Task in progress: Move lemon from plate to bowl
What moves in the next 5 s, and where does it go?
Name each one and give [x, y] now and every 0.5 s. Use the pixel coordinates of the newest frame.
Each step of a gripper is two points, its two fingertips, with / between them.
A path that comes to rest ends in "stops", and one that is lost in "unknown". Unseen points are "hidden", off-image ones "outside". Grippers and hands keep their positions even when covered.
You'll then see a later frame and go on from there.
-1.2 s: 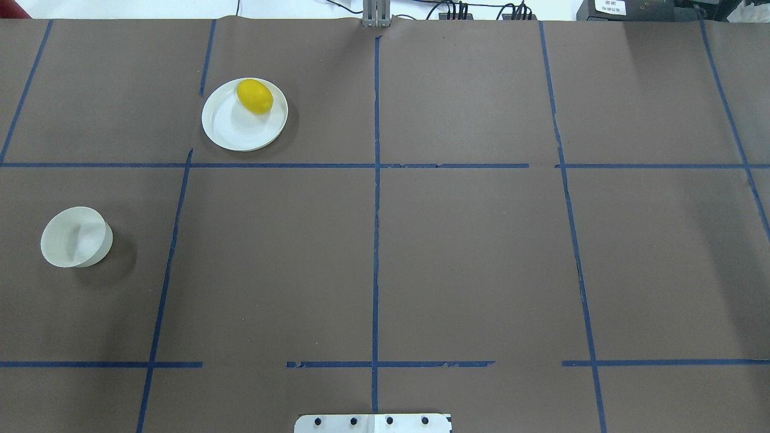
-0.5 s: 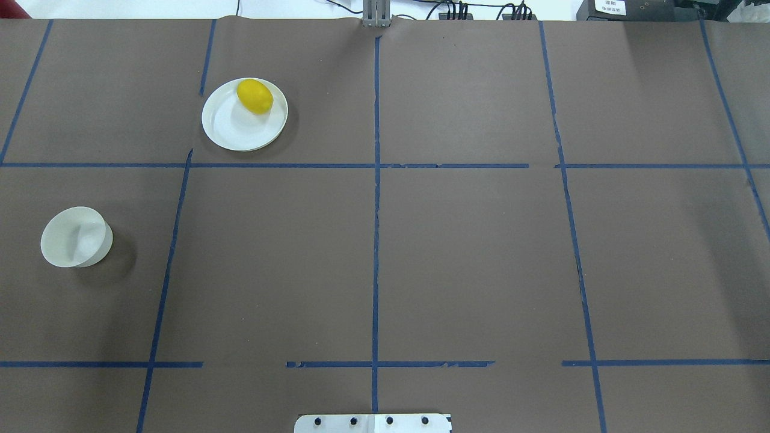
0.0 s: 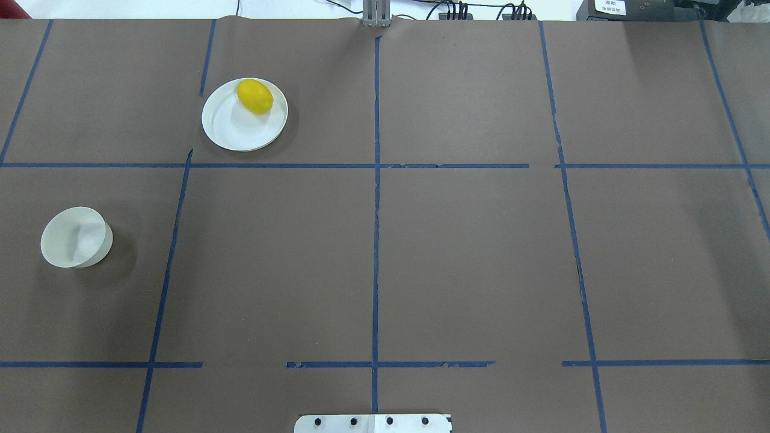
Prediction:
yellow lemon: [254, 96] [254, 96] [254, 96] [254, 96] [254, 96] [254, 97] [255, 97] [252, 93] [214, 78] [118, 95] [50, 134]
robot's left gripper: outside outside/[18, 100] [92, 72]/[137, 60] [196, 78]/[235, 59] [231, 95]/[266, 74] [242, 105]/[275, 83] [246, 116]/[278, 95] [249, 110]/[272, 95] [211, 94]/[238, 80] [117, 92]/[152, 87] [15, 149]/[53, 152]

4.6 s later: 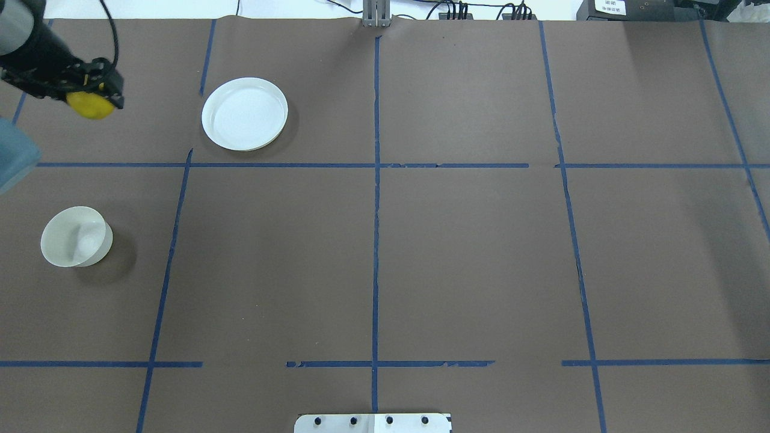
yellow lemon: [89, 101] [35, 146] [10, 184] [36, 210] [56, 227] [70, 227] [81, 231] stops
robot's left gripper: [86, 104]/[122, 103] outside/[37, 166] outside/[26, 191] [33, 217]/[65, 219] [49, 236]/[79, 239] [65, 235]/[94, 237] [59, 233]/[99, 237] [49, 227]/[91, 233] outside outside outside

